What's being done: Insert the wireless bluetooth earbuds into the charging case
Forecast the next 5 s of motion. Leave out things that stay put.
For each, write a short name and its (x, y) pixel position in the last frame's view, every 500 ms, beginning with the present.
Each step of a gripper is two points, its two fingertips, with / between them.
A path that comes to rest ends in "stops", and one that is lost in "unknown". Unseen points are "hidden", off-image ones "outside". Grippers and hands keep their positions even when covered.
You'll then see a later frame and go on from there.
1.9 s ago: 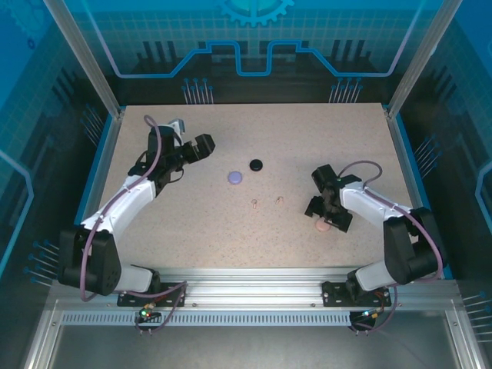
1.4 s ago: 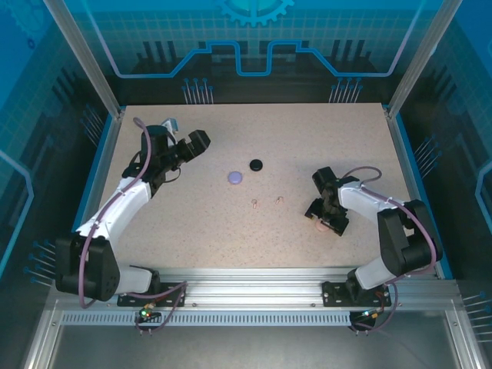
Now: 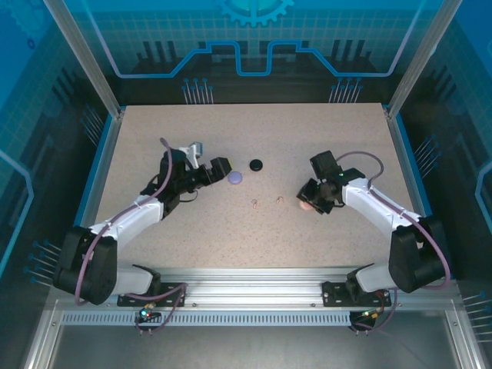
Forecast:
pink charging case: (306, 204) (271, 179) (250, 169) (243, 167) (242, 167) (241, 168) (241, 168) (240, 169) (238, 163) (241, 163) (245, 163)
robot's left gripper: (214, 172)/(231, 164) (227, 180)/(243, 177) (229, 175)/(243, 172) (232, 176)/(241, 174) (233, 172)/(242, 170) (235, 169)/(241, 167) (238, 168)/(240, 167) (237, 168)/(240, 168) (235, 163)/(238, 163) (243, 162)/(245, 163) (244, 162)/(245, 162)
robot's right gripper: (302, 199)/(312, 205) (268, 169)/(277, 177) (246, 164)/(253, 174) (240, 161)/(247, 171) (238, 163)/(245, 173) (237, 163)/(244, 173) (237, 163)/(244, 172) (235, 155)/(248, 172) (272, 160)/(287, 171) (255, 170)/(268, 169) (252, 166)/(263, 165)

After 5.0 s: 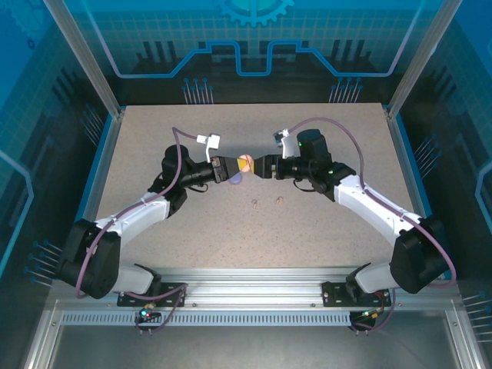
pink charging case: (245, 163) (247, 164) (247, 165) (247, 165) (247, 164) (249, 163) (260, 157) (262, 160) (255, 164) (251, 165) (248, 165)
robot's left gripper: (244, 162)/(245, 162) (245, 163)/(247, 164) (245, 164)/(247, 164) (245, 163)/(247, 164) (246, 163)/(247, 164) (245, 163)/(247, 164) (236, 151)/(247, 156) (241, 156)/(251, 163) (247, 164)/(253, 168) (250, 168)/(253, 170) (251, 169)/(253, 170)
robot's right gripper: (252, 165)/(263, 165) (260, 163)/(270, 164) (258, 164)/(267, 163) (254, 167)/(261, 167) (253, 166)/(257, 166) (254, 166)/(254, 166) (268, 155)/(268, 155) (270, 159)/(271, 159) (261, 161)/(262, 161) stops

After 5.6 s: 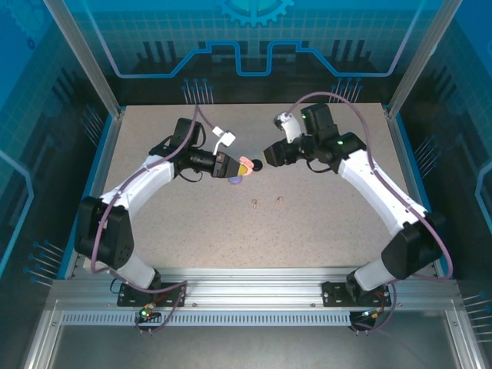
pink charging case: (245, 166) (224, 155) (202, 136) (200, 135) (200, 134) (199, 133) (199, 132) (200, 133) (202, 134) (205, 136) (206, 136)
robot's left gripper: (244, 170)/(245, 171) (224, 159)/(227, 160) (204, 139)/(207, 142) (201, 138)/(205, 140) (200, 136)/(204, 138) (200, 136)/(204, 138) (200, 136)/(204, 138) (201, 136)/(205, 138) (203, 137)/(207, 139) (206, 139)/(210, 141) (207, 139)/(211, 142)
robot's right gripper: (265, 154)/(276, 148) (260, 170)/(275, 168) (250, 194)/(265, 194) (249, 199)/(260, 199) (251, 201)/(260, 201) stops

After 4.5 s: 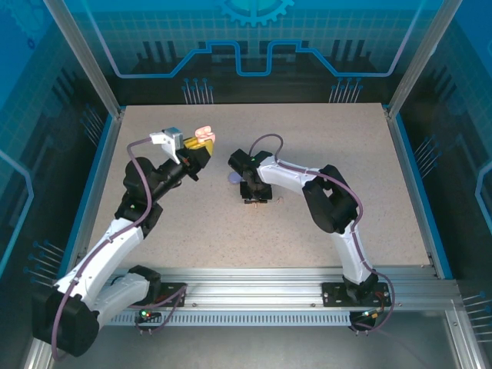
pink charging case: (205, 136) (206, 136) (213, 139) (226, 144) (233, 143) (234, 142) (235, 142) (235, 142) (235, 142) (235, 142) (228, 140)
pink earbud: (254, 203) (256, 203) hidden hidden hidden hidden hidden hidden hidden (234, 144) (227, 142)
robot's left gripper: (206, 139)/(210, 141) (207, 139)/(211, 142) (212, 141)/(216, 144) (227, 147)/(231, 151) (234, 147)/(238, 151) (235, 144)/(239, 148) (235, 144)/(239, 149) (236, 145)/(240, 149) (235, 145)/(239, 150) (235, 145)/(239, 149) (229, 142)/(233, 147)
robot's right gripper: (252, 202)/(258, 202) (253, 202)/(257, 201) (256, 180)/(259, 180) (267, 136)/(272, 136) (248, 124)/(253, 123) (232, 132)/(237, 130) (231, 138)/(235, 136) (233, 140)/(238, 138) (230, 144)/(235, 141) (243, 122)/(264, 117) (279, 157)/(297, 162)

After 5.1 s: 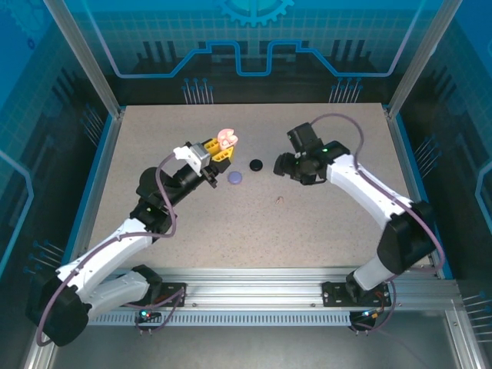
robot's right gripper: (280, 170)/(298, 175) (278, 189)/(290, 195) (274, 193)/(285, 198) (275, 197)/(284, 201) (277, 198)/(283, 201) (278, 198)/(282, 199) (278, 180)/(282, 181) (276, 140)/(281, 141) (258, 129)/(263, 129) (243, 139)/(248, 138) (242, 138)/(246, 138)

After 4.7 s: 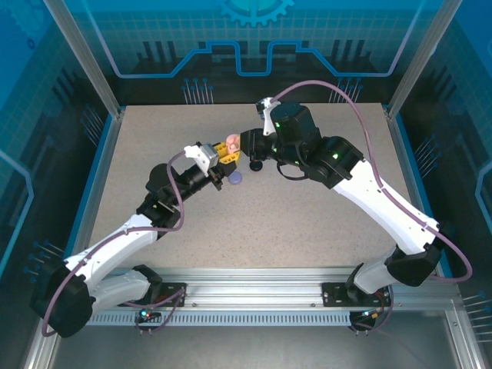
pink charging case: (234, 145) (235, 145) (236, 145) (236, 145) (237, 145) (244, 150) (266, 162) (275, 166) (275, 168) (271, 172) (265, 181)
pink earbud: (233, 147) (233, 147) (234, 148) (234, 148) (235, 147) (242, 151) (263, 163) (272, 167) hidden hidden hidden
pink earbud: hidden hidden hidden hidden (241, 145) (249, 150) (270, 163) (279, 166) hidden hidden hidden
robot's left gripper: (235, 147)/(239, 151) (235, 147)/(239, 152) (236, 148)/(240, 153) (236, 148)/(240, 153) (236, 147)/(240, 152) (244, 154)/(248, 158) (266, 165)/(269, 170) (272, 166)/(275, 171) (274, 168)/(277, 173) (272, 165)/(275, 170) (263, 180)/(266, 183)
robot's right gripper: (242, 139)/(247, 138) (241, 139)/(245, 138) (240, 139)/(244, 138) (237, 142)/(246, 141) (257, 124)/(277, 124) (270, 136)/(289, 139) (264, 133)/(283, 135) (262, 145)/(275, 144) (274, 155)/(286, 154) (294, 148)/(312, 152) (299, 178)/(317, 183)

